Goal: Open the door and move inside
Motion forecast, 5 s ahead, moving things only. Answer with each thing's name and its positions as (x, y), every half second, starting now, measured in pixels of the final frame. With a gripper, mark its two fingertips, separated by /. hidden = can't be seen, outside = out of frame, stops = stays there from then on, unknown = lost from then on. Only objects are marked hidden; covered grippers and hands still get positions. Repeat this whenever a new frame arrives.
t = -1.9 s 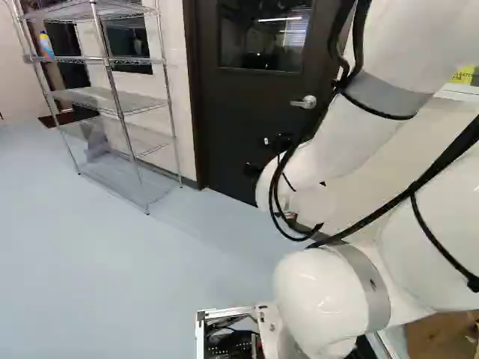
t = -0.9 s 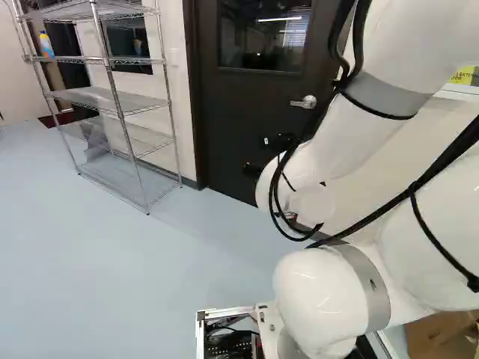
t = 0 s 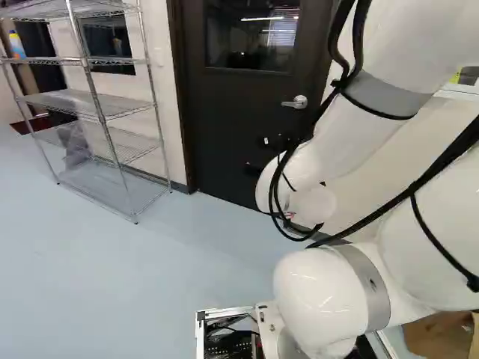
dark door with window and silver lever handle: (249, 100) (227, 104) (204, 106) (181, 109) (161, 111) (153, 115) (146, 119) (140, 122) stops
robot's right gripper: (248, 163)/(280, 161) (248, 163)/(280, 161) (248, 163)/(280, 161) (248, 163)/(280, 161) (248, 163)/(280, 161) (248, 163)/(280, 161) (248, 163)/(280, 161) (248, 163)/(280, 161) (248, 162)/(280, 161) (247, 159)/(278, 157) (244, 149)/(276, 146)

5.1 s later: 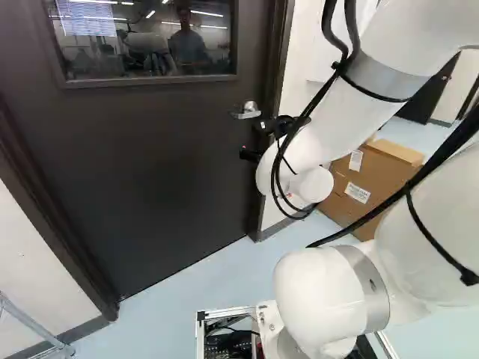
robot's right gripper: (244, 147)/(275, 143) (242, 135)/(274, 130) (239, 124)/(270, 115) (236, 113)/(266, 101) (232, 110)/(259, 95) (226, 111)/(250, 93) (225, 111)/(248, 94) (224, 118)/(246, 102) (221, 124)/(244, 109) (218, 129)/(240, 116) (214, 134)/(236, 121)

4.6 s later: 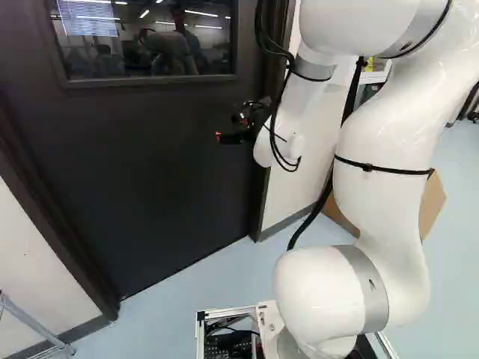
dark door with window and silver lever handle: (139, 122) (138, 122) (137, 121) (137, 121) (136, 121) (135, 120) (134, 120) (133, 120) (131, 120) (128, 119) (124, 118)
robot's right gripper: (217, 131)/(239, 118) (214, 133)/(236, 120) (214, 132)/(236, 119) (213, 124)/(236, 111) (214, 118)/(237, 106) (212, 120)/(236, 109) (213, 128)/(236, 117) (214, 133)/(237, 124) (209, 128)/(231, 118) (204, 125)/(225, 115) (194, 122)/(214, 112)

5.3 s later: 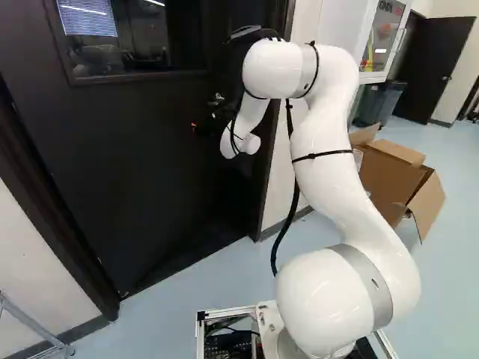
dark door with window and silver lever handle: (122, 117) (122, 117) (122, 117) (122, 117) (122, 117) (122, 117) (122, 117) (122, 117) (122, 117) (110, 124) (103, 133)
robot's right gripper: (192, 122)/(213, 112) (193, 126)/(214, 116) (194, 131)/(217, 121) (191, 135)/(215, 125) (187, 138)/(212, 128) (191, 140)/(219, 132) (201, 143)/(230, 136) (208, 148)/(238, 141) (212, 152)/(243, 145) stops

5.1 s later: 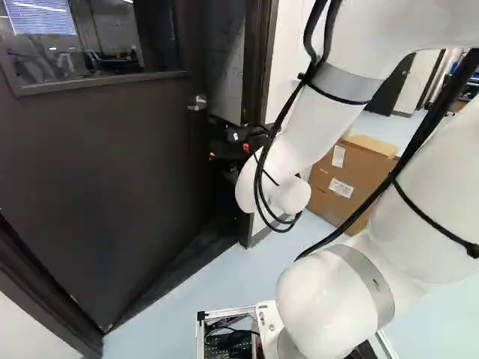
dark door with window and silver lever handle: (103, 135) (108, 138) (117, 138) (122, 137) (123, 138) (124, 141) stops
robot's right gripper: (212, 152)/(243, 145) (212, 152)/(243, 145) (212, 152)/(243, 145) (212, 152)/(243, 145) (212, 152)/(243, 145) (212, 152)/(243, 145) (212, 152)/(243, 145) (216, 150)/(247, 144) (224, 143)/(255, 141) (234, 136)/(263, 138) (233, 134)/(261, 137)

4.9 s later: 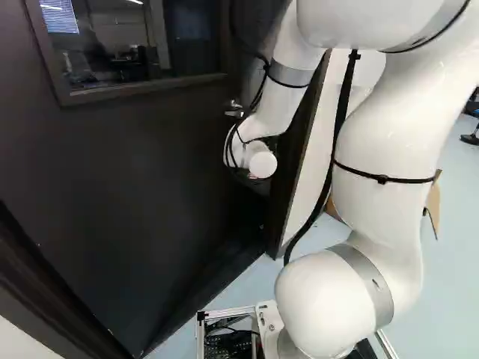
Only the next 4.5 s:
dark door with window and silver lever handle: (125, 143) (125, 143) (121, 142) (118, 140) (113, 139) (108, 138) (103, 138) (98, 137) stops
robot's right gripper: (235, 133)/(263, 137) (226, 136)/(254, 140) (216, 139)/(243, 142) (206, 143)/(232, 144) (195, 141)/(222, 142) (184, 138)/(210, 138) (173, 135)/(200, 135) (164, 135)/(191, 135) (167, 138)/(194, 137) (170, 142)/(198, 141)

